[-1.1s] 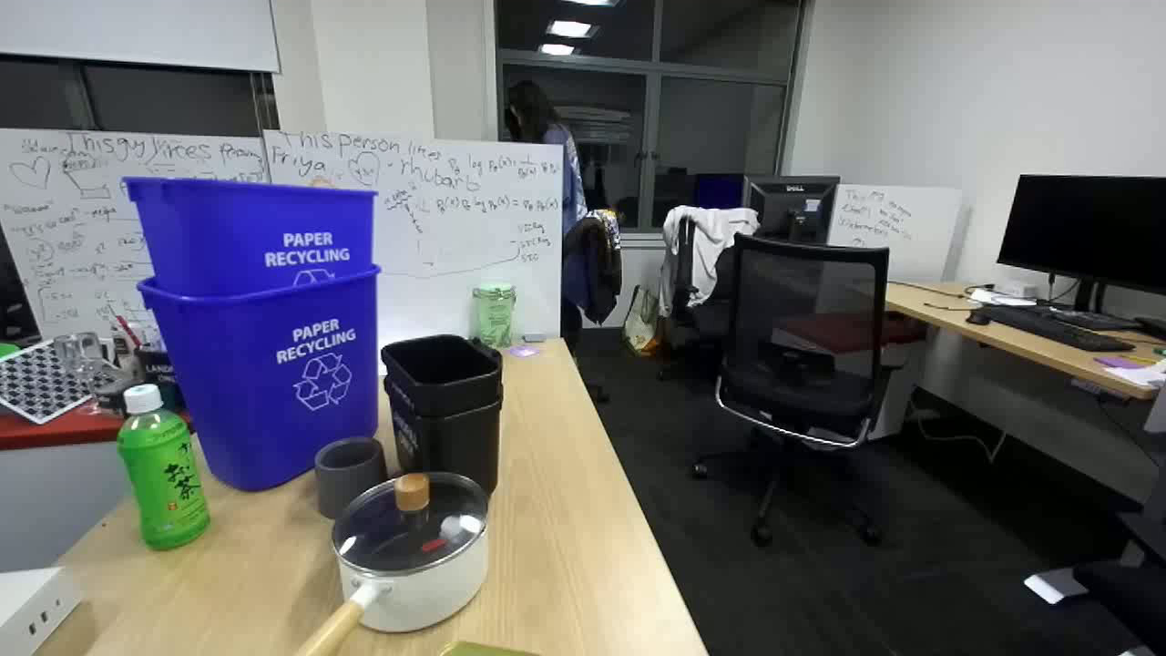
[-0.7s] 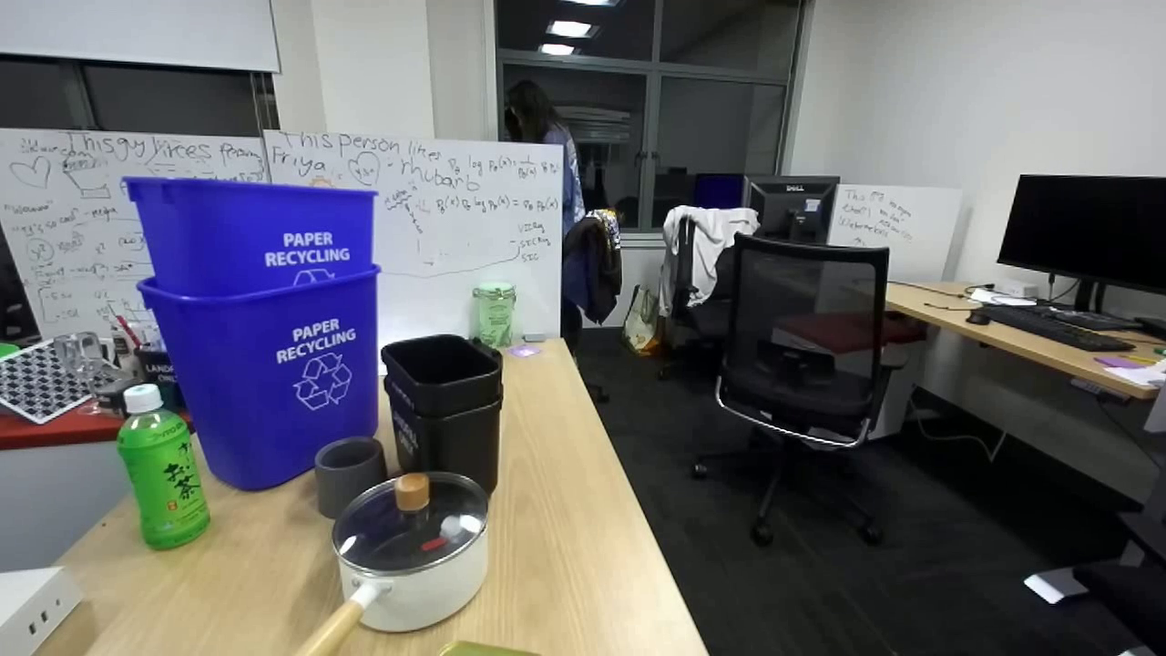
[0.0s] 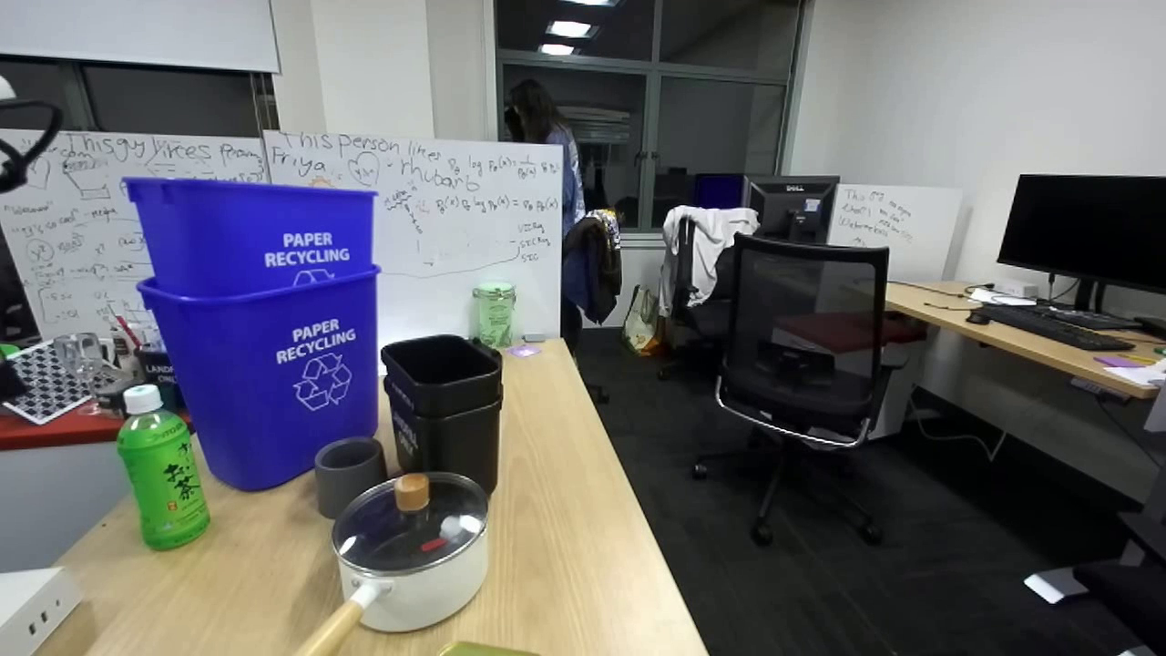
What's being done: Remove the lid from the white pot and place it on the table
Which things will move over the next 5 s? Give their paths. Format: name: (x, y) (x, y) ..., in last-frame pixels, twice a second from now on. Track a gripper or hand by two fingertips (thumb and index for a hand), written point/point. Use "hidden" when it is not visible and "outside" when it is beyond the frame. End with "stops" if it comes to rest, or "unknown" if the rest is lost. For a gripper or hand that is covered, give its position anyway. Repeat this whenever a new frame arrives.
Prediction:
gripper: (19, 394)/outside (46, 395)/(0, 373) (98, 421)/(48, 402) (207, 474)/(153, 454) (235, 476)/(179, 458) (243, 472)/(188, 454) (327, 456)/(273, 439) (336, 461)/(282, 442) (339, 469)/(288, 448) (365, 508)/(320, 476) (404, 509)/(358, 477)

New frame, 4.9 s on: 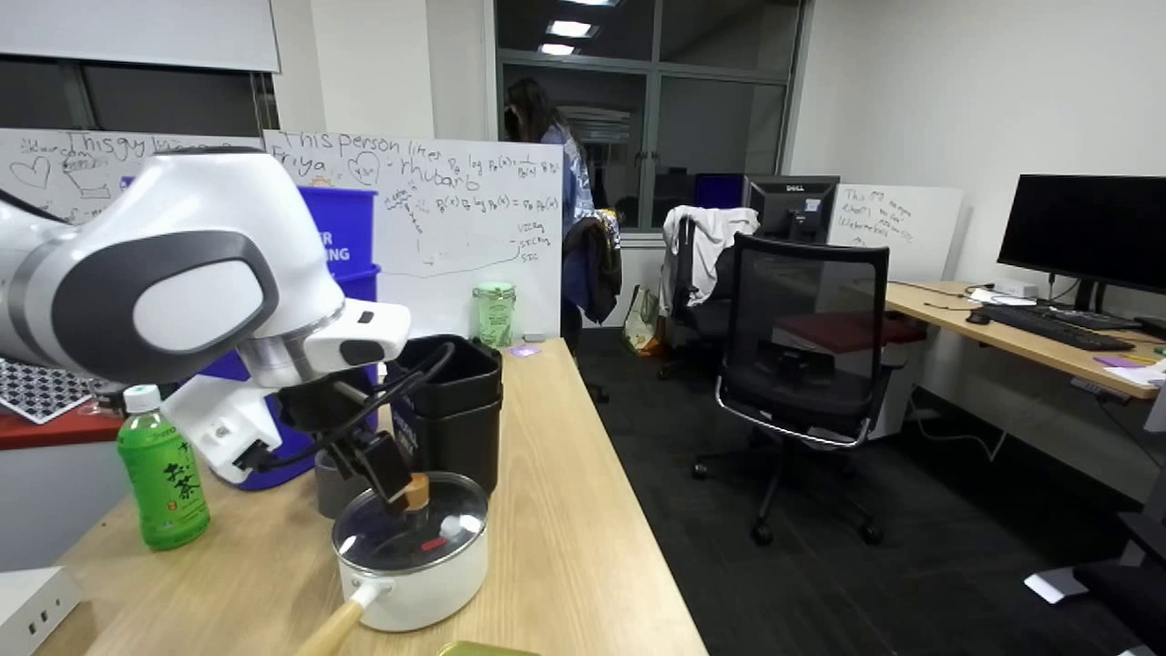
glass lid with wooden knob: (410, 519) (410, 519) (412, 521) (414, 507) (415, 483) (358, 486) (235, 520) (130, 591) (108, 629) (112, 636) (144, 628)
hand on the left: outside outside outside outside outside outside outside (594, 175)/(599, 182) (586, 178)/(588, 186) (571, 197)/(567, 206) (587, 211)/(586, 222)
hand on the right: outside outside outside outside outside outside outside (613, 196)/(607, 202) (655, 194)/(648, 202) (665, 199)/(656, 208) (678, 202)/(667, 210)
gripper: (400, 510)/(354, 478) (421, 514)/(374, 484) (429, 510)/(397, 490) (426, 507)/(406, 495) (439, 490)/(418, 479) (379, 430)/(360, 419) (261, 448)/(242, 437) (143, 567)/(126, 551) (117, 627)/(98, 608) (128, 637)/(111, 617) (173, 579)/(146, 552)

